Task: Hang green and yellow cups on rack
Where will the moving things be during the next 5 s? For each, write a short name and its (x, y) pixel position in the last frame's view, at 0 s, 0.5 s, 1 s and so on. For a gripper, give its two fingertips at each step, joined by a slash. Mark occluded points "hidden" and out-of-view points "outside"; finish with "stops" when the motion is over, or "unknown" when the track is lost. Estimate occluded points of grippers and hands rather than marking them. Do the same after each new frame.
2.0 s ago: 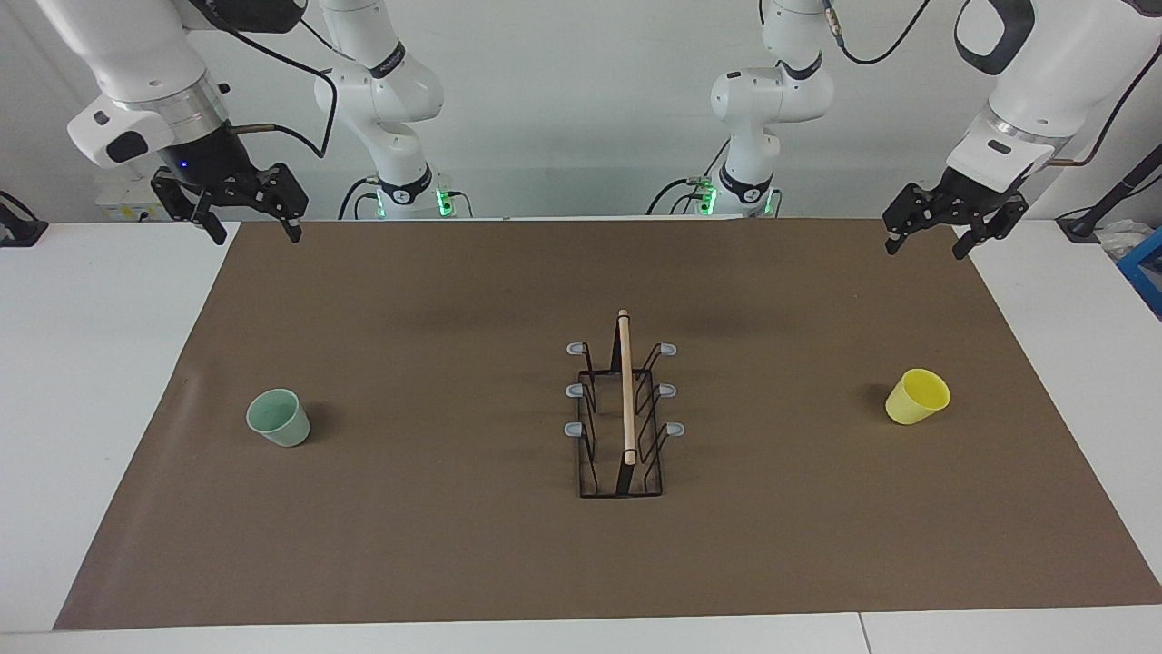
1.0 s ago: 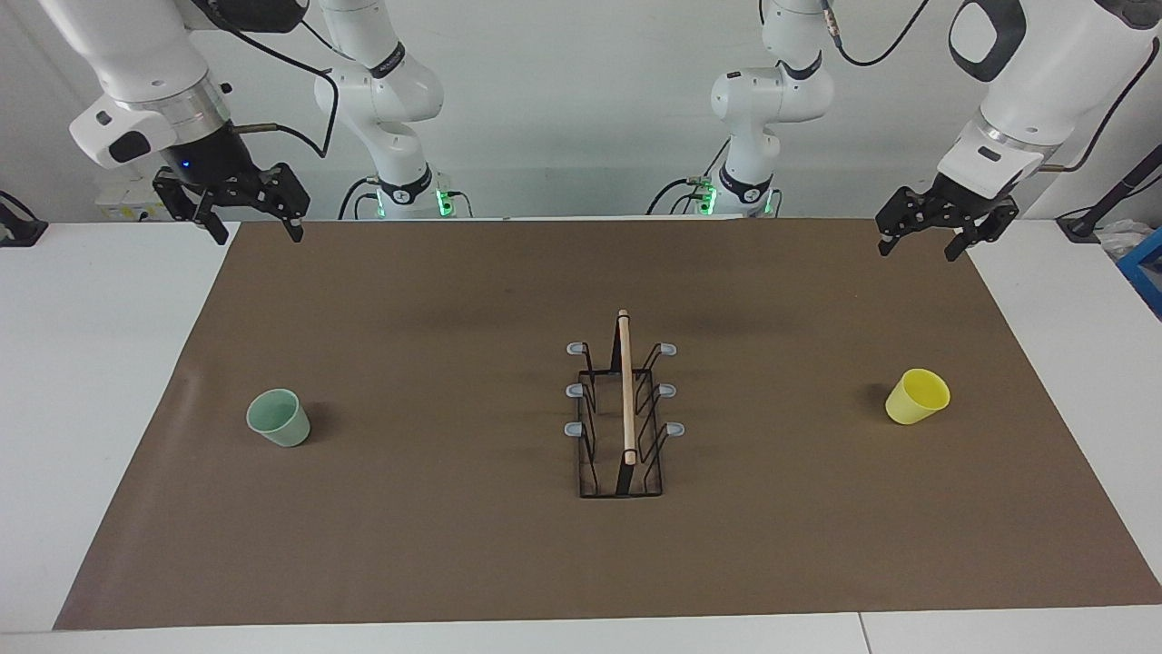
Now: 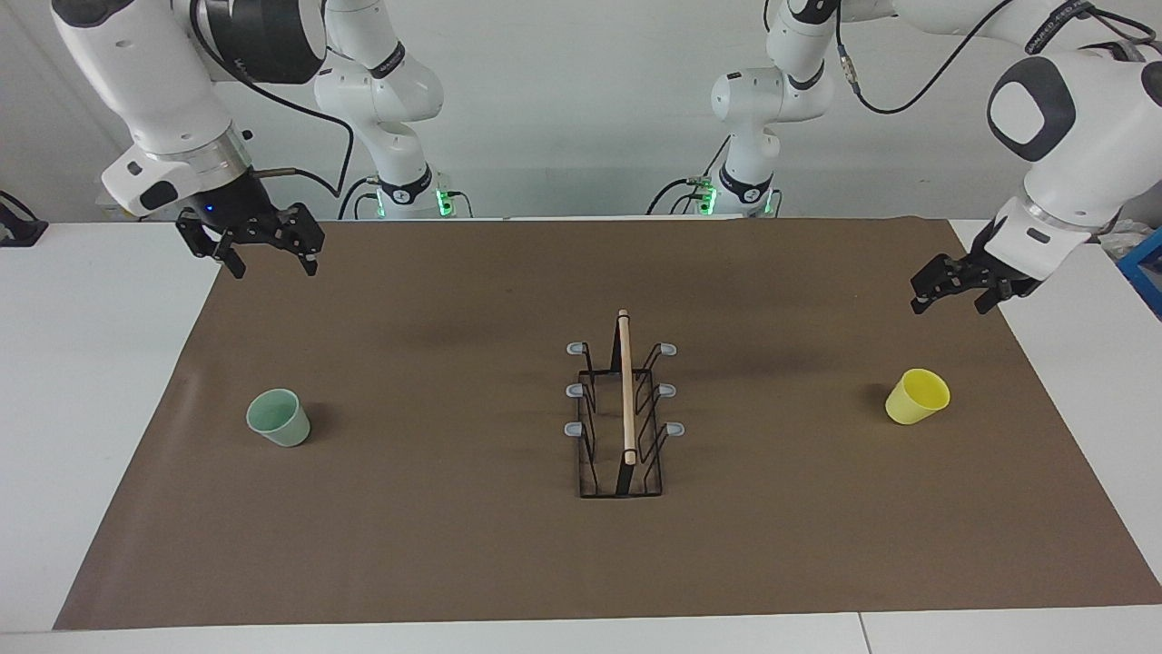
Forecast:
robot's left gripper: (920, 308)/(979, 307) (957, 372)/(999, 359) (969, 421)/(997, 397) (971, 442)/(978, 406) (975, 451)/(959, 409) (959, 442)/(939, 399) (932, 425)/(908, 381) (917, 417)/(891, 374) (912, 417)/(884, 375) (909, 416)/(881, 374) (900, 415)/(875, 376)
robot's right gripper: (243, 273)/(310, 271) (277, 313)/(341, 309) (290, 351)/(352, 341) (297, 364)/(351, 339) (283, 365)/(318, 327) (296, 390)/(317, 347) (314, 419)/(323, 374) (316, 432)/(321, 388) (305, 434)/(310, 391) (291, 438)/(294, 396) (284, 443)/(283, 402)

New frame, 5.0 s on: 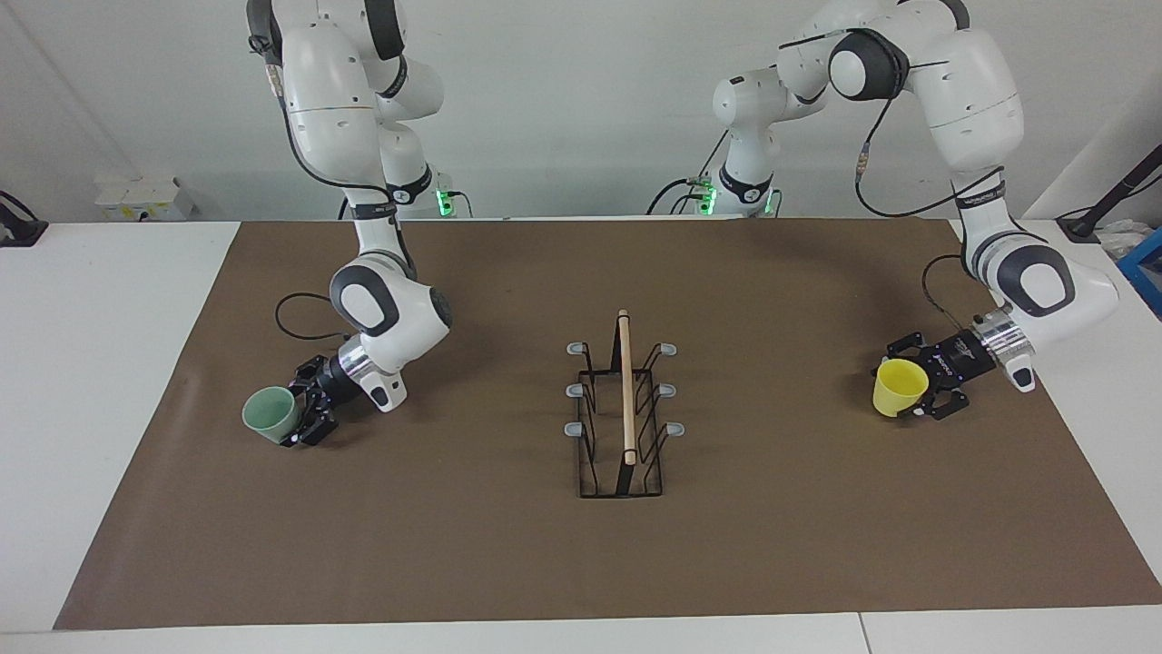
green cup: (272, 414) (272, 414) (268, 414) (271, 414) (277, 404) (320, 385) (381, 360) (438, 334) (467, 327) (502, 318) (546, 303)
yellow cup: (901, 387) (899, 389) (926, 384) (937, 354) (903, 332) (850, 339) (794, 353) (741, 362) (739, 376) (743, 396) (767, 388)
robot's left gripper: (900, 415)/(875, 376) (898, 414)/(877, 383) (930, 412)/(905, 383) (946, 381)/(924, 353) (907, 351)/(901, 326) (851, 360)/(856, 337) (770, 381)/(790, 366) (726, 374)/(753, 364) (720, 385)/(755, 384) (724, 404)/(757, 404) (756, 382)/(783, 391)
robot's right gripper: (284, 444)/(282, 402) (278, 449)/(273, 408) (270, 446)/(267, 417) (275, 446)/(271, 418) (285, 441)/(286, 413) (325, 416)/(335, 388) (387, 390)/(404, 363) (438, 363)/(460, 334) (466, 359)/(490, 327) (503, 350)/(529, 319) (564, 321)/(592, 295)

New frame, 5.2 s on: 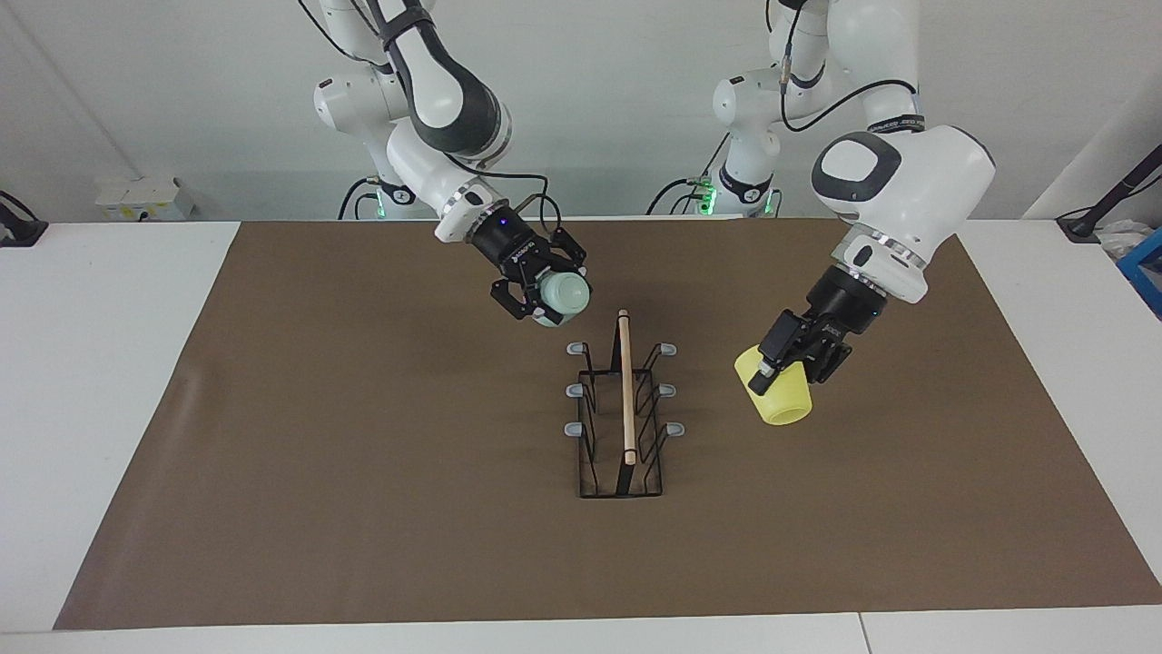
green cup: (561, 298) (565, 307) (569, 321) (574, 333) (580, 349) (578, 366) stops
yellow cup: (775, 385) (754, 373) (740, 366) (717, 362) (708, 357) (692, 352) (682, 352) (670, 350) (659, 349) (655, 360) (655, 363)
robot's left gripper: (759, 391)/(784, 399) (738, 377)/(760, 392) (724, 371)/(748, 387) (703, 368)/(730, 381) (693, 367)/(724, 373) (677, 363)/(709, 369) (666, 361)/(698, 368) (645, 351)/(676, 357) (642, 346)/(681, 353) (644, 345)/(686, 353) (681, 367)/(720, 377)
robot's right gripper: (563, 323)/(591, 296) (570, 329)/(596, 300) (570, 344)/(595, 315) (580, 351)/(604, 323) (587, 365)/(609, 336) (578, 369)/(609, 328) (564, 379)/(598, 340) (557, 384)/(594, 346) (556, 368)/(597, 331) (538, 346)/(585, 314) (524, 350)/(571, 319)

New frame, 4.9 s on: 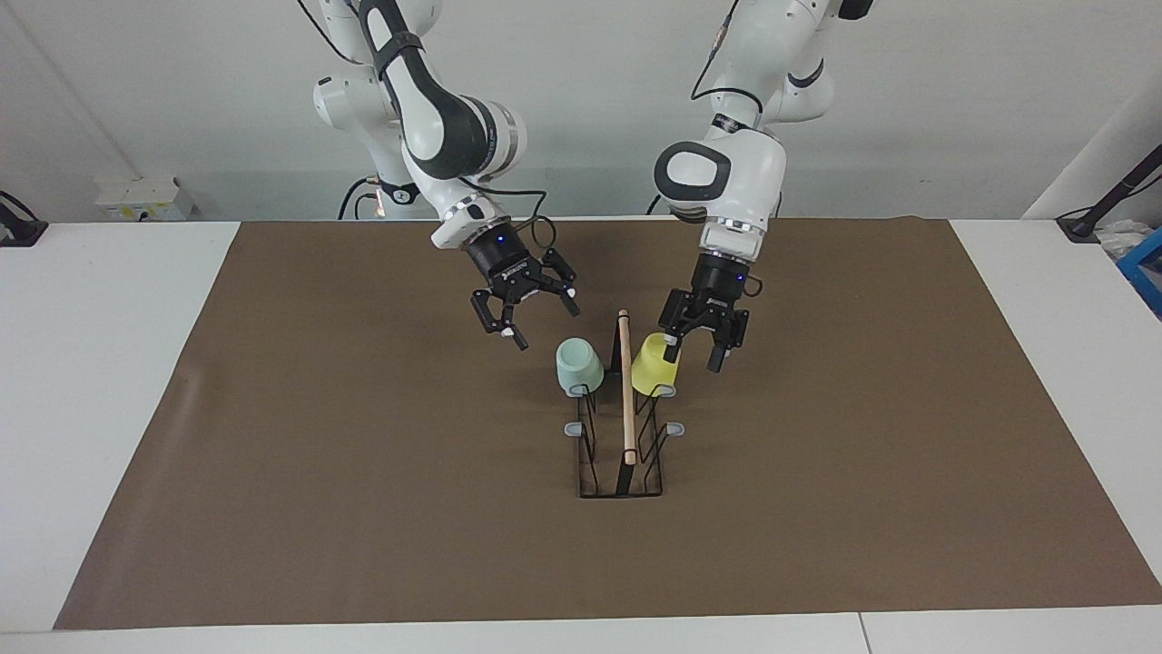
robot's left gripper: (675, 364)/(714, 372) (755, 385)/(791, 401) (819, 379)/(856, 400) (854, 350)/(907, 369) (882, 321)/(947, 331) (863, 271)/(927, 280) (858, 247)/(919, 255) (860, 238)/(920, 245) stops
robot's right gripper: (527, 348)/(575, 318) (515, 353)/(562, 324) (515, 352)/(562, 324) (507, 359)/(547, 335) (497, 364)/(548, 334) (513, 361)/(563, 326) (526, 356)/(571, 317) (528, 356)/(574, 313) (528, 356)/(575, 311) (485, 360)/(534, 316) (419, 320)/(467, 282)

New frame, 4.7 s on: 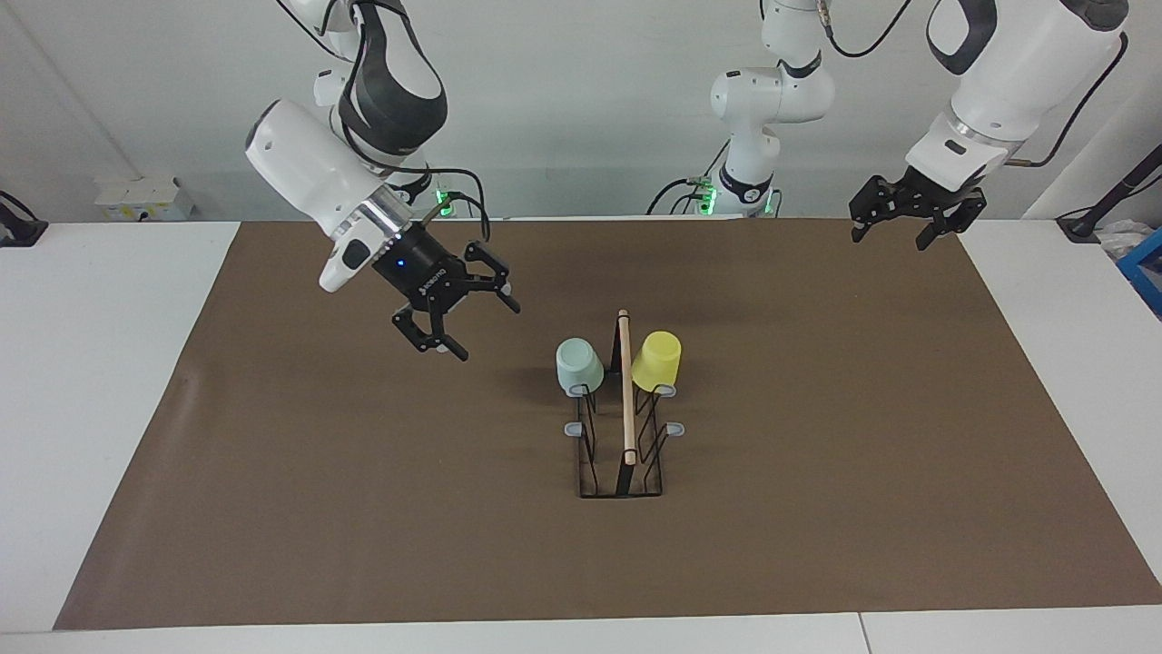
robot's right gripper: (466, 355)/(514, 312) (400, 302)/(449, 268) (325, 254)/(380, 233) (283, 191)/(342, 176) (273, 192)/(334, 179) (267, 207)/(328, 192) (253, 236)/(316, 223) (242, 238)/(305, 227) (242, 239)/(304, 229) (243, 242)/(306, 230) (248, 253)/(310, 241)

